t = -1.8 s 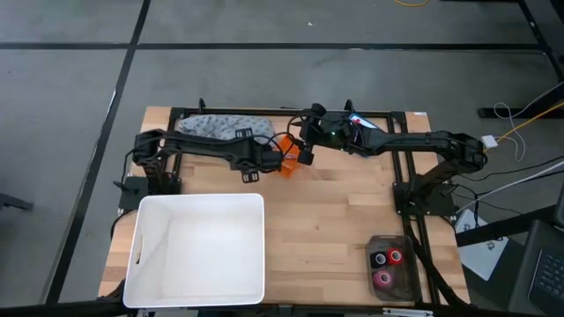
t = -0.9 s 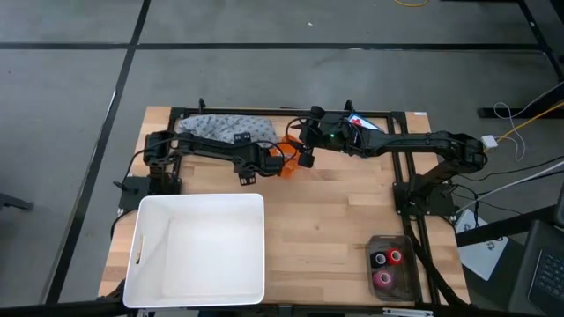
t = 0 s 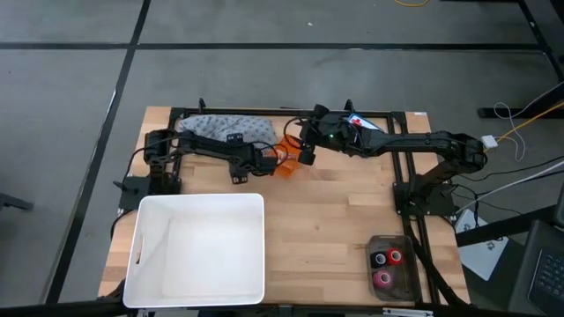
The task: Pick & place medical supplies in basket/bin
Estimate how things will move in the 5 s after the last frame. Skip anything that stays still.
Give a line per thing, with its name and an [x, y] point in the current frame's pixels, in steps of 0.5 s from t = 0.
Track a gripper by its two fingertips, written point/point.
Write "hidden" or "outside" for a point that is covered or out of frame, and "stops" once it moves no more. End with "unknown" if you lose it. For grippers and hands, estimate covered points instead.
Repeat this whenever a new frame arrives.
grey patterned cloth: [227, 131] [227, 131] [227, 131] [225, 131] [224, 130] [222, 129] [220, 126] [209, 124] [202, 116] [202, 106] [214, 99]
robot's left gripper: [238, 145]/[241, 163] [242, 145]/[246, 162] [240, 142]/[244, 158] [235, 136]/[240, 152] [232, 132]/[235, 148] [232, 138]/[233, 142] [227, 136]/[227, 136] [213, 124]/[213, 124] [200, 114]/[200, 114] [197, 108]/[197, 108] [200, 97]/[200, 97]
robot's right gripper: [291, 135]/[295, 123] [291, 136]/[295, 124] [290, 138]/[293, 126] [290, 138]/[293, 126] [290, 139]/[294, 126] [290, 139]/[294, 126] [290, 138]/[294, 126] [290, 139]/[294, 127] [289, 141]/[293, 129] [295, 128]/[299, 117] [297, 123]/[302, 113]

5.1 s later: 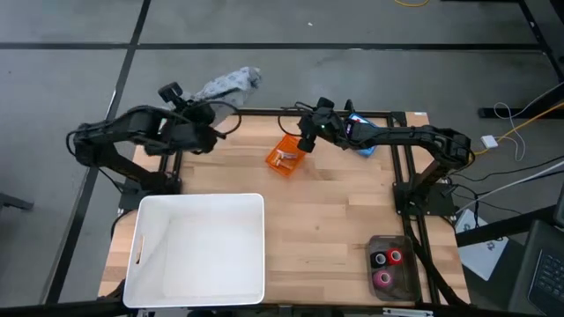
grey patterned cloth: [218, 98] [224, 121] [216, 201] [211, 225] [209, 231] [201, 232] [200, 238] [202, 241] stops
robot's left gripper: [201, 98]/[201, 98] [201, 114]/[201, 114] [197, 179]/[197, 179] [183, 242]/[183, 242] [192, 232]/[192, 232] [189, 233]/[189, 233] [197, 242]/[197, 242] [206, 245]/[206, 245] [208, 246]/[208, 246] [208, 249]/[208, 249] [207, 245]/[206, 256]

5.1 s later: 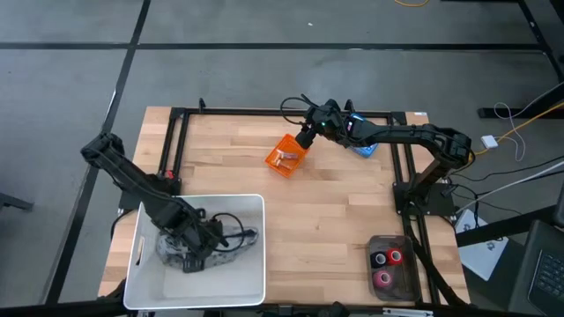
robot's left gripper: [207, 245]/[206, 258] [205, 242]/[199, 259] [203, 157]/[204, 178] [189, 136]/[192, 157] [187, 170]/[181, 190] [171, 176]/[162, 193] [185, 175]/[179, 191] [185, 174]/[180, 191] [196, 183]/[191, 200] [199, 186]/[193, 202] [204, 205]/[196, 220]
robot's right gripper: [300, 121]/[308, 113] [300, 121]/[308, 113] [300, 122]/[308, 113] [285, 137]/[289, 128] [295, 149]/[292, 134] [322, 158]/[319, 143] [345, 153]/[346, 139] [363, 165]/[364, 151] [365, 167]/[367, 153] [362, 167]/[364, 154] [361, 169]/[362, 156]

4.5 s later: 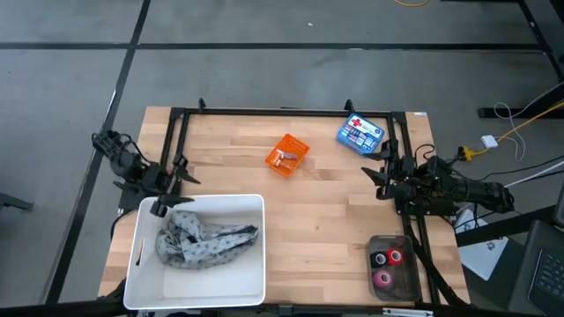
robot's left gripper: [199, 186]/[193, 202] [204, 205]/[196, 220] [199, 212]/[190, 226] [203, 169]/[204, 185] [200, 173]/[199, 190] [201, 168]/[200, 185] [209, 163]/[208, 179] [208, 151]/[208, 166] [217, 147]/[220, 160] [219, 151]/[220, 164] [219, 146]/[222, 159]
robot's right gripper: [362, 167]/[364, 154] [361, 169]/[362, 156] [359, 175]/[359, 162] [359, 175]/[360, 162] [360, 174]/[360, 161] [360, 174]/[361, 161] [360, 174]/[361, 161] [360, 174]/[361, 161] [360, 175]/[360, 162] [358, 174]/[359, 161] [353, 174]/[354, 162]

